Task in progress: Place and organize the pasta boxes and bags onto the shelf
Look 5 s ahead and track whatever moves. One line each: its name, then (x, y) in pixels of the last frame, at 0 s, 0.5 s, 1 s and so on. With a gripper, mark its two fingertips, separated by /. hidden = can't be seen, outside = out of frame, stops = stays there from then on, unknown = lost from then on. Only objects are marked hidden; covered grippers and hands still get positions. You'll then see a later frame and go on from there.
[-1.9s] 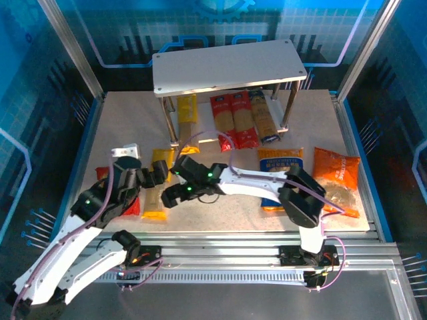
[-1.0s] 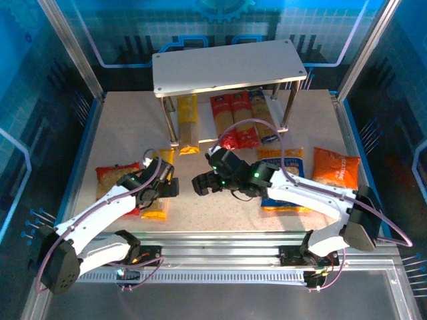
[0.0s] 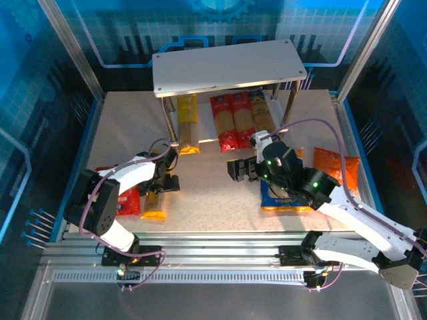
yellow spaghetti bag: (158, 185) (163, 183) (167, 183) (164, 191) (172, 183) (198, 155) (205, 134) (207, 125) stops
robot's left gripper: (149, 192)/(172, 189) (160, 193)/(174, 191) (167, 193)/(171, 192) (165, 204)/(169, 204) (169, 198)/(173, 197) (196, 171)/(199, 171) (203, 143)/(207, 143) (206, 132)/(210, 132) (206, 130)/(209, 130) (204, 131)/(211, 129) (199, 128)/(214, 125)
robot's right gripper: (231, 162)/(255, 154) (235, 160)/(258, 153) (236, 159)/(259, 152) (237, 159)/(260, 151) (239, 156)/(263, 149) (249, 151)/(275, 144) (255, 149)/(281, 143) (254, 147)/(280, 142) (256, 144)/(281, 140) stops

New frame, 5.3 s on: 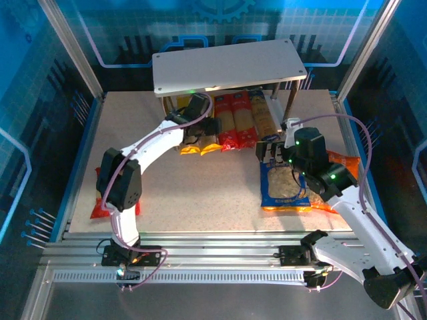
robot's left gripper: (201, 127)/(217, 127) (203, 136)/(219, 139) (165, 150)/(187, 148) (149, 149)/(172, 142) (155, 138)/(176, 131) (152, 132)/(172, 124) (152, 132)/(172, 123) (153, 130)/(172, 122) (156, 130)/(174, 122) (162, 128)/(175, 122) (157, 126)/(171, 120)
robot's right gripper: (261, 144)/(286, 141) (275, 137)/(299, 140) (289, 121)/(310, 129) (289, 104)/(310, 112) (287, 103)/(304, 109) (287, 103)/(298, 106) (287, 106)/(295, 108) (287, 109)/(298, 112) (285, 105)/(299, 108) (287, 105)/(289, 105) (286, 113)/(288, 113)

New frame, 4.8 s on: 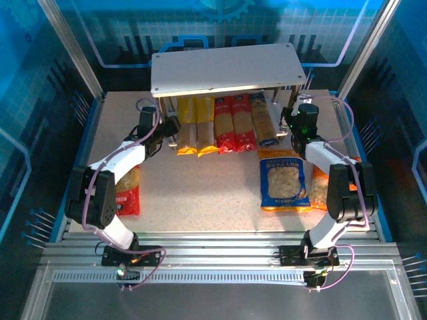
blue orecchiette bag: (284, 180) (284, 180) (284, 180) (284, 180) (284, 180) (283, 180) (278, 180) (257, 189) (239, 196) (234, 196) (229, 197)
robot's left gripper: (160, 127)/(174, 121) (154, 126)/(169, 119) (149, 133)/(170, 124) (180, 151)/(204, 150) (179, 155)/(202, 154) (176, 155)/(199, 154) (173, 155)/(196, 154) (169, 153)/(193, 152) (167, 155)/(191, 153) (167, 160)/(191, 160) (168, 164)/(192, 164)
robot's right gripper: (287, 109)/(289, 109) (284, 117)/(289, 118) (286, 121)/(306, 125) (306, 145)/(329, 154) (294, 168)/(313, 174) (290, 172)/(307, 178) (283, 173)/(295, 177) (263, 179)/(274, 181) (245, 189)/(255, 192) (237, 190)/(246, 195) (252, 162)/(271, 168)

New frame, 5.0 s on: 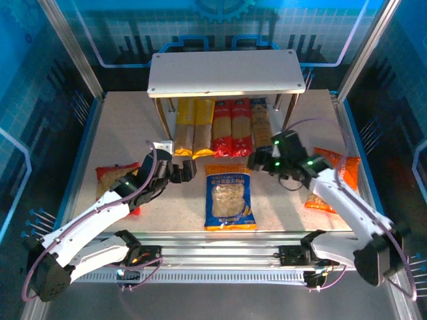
orange pasta bag: (334, 181) (334, 181) (334, 181) (333, 181) (324, 180) (304, 184) (301, 185) (300, 185) (300, 185) (300, 184) (301, 182)
robot's right gripper: (251, 163)/(270, 169) (316, 158)/(341, 170) (322, 168)/(344, 181) (317, 173)/(335, 183) (309, 175)/(316, 177) (292, 181)/(297, 183) (287, 174)/(304, 180) (285, 180)/(309, 182) (283, 185)/(305, 186) (289, 185)/(298, 186) (293, 184)/(297, 184)

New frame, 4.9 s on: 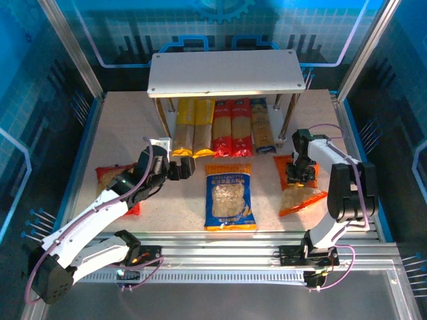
orange pasta bag: (300, 183) (307, 177) (325, 152) (325, 96) (296, 60) (285, 52) (283, 53) (279, 55) (274, 60) stops
robot's right gripper: (292, 185)/(296, 185) (304, 174)/(308, 175) (328, 144)/(332, 145) (317, 86)/(321, 87) (288, 54)/(292, 55) (279, 53)/(283, 52) (279, 53)/(284, 53) (277, 54)/(281, 54) (267, 56)/(287, 57) (291, 47)/(299, 48) (275, 43)/(279, 43)

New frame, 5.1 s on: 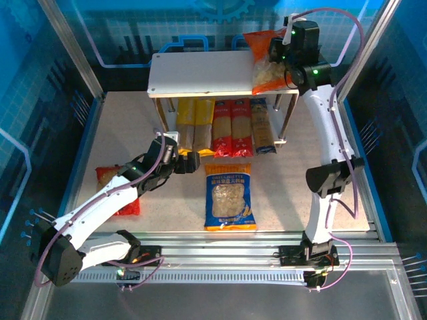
blue orecchiette bag: (229, 197) (229, 197) (229, 197) (229, 197) (229, 197) (229, 197) (229, 197) (229, 197) (219, 196) (208, 195) (204, 194)
robot's left gripper: (171, 157)/(195, 157) (171, 157)/(195, 157) (171, 156)/(195, 156) (155, 164)/(180, 161) (138, 166)/(164, 161) (159, 186)/(184, 183) (179, 189)/(203, 189) (175, 183)/(199, 182) (165, 181)/(189, 178) (170, 180)/(195, 180) (187, 183)/(211, 187)
robot's right gripper: (274, 43)/(278, 43) (272, 55)/(284, 57) (285, 46)/(299, 48) (253, 102)/(267, 98) (235, 186)/(246, 180) (229, 210)/(250, 203) (239, 187)/(261, 186) (246, 197)/(259, 199) (232, 198)/(240, 199) (224, 203)/(239, 202) (253, 174)/(273, 174)

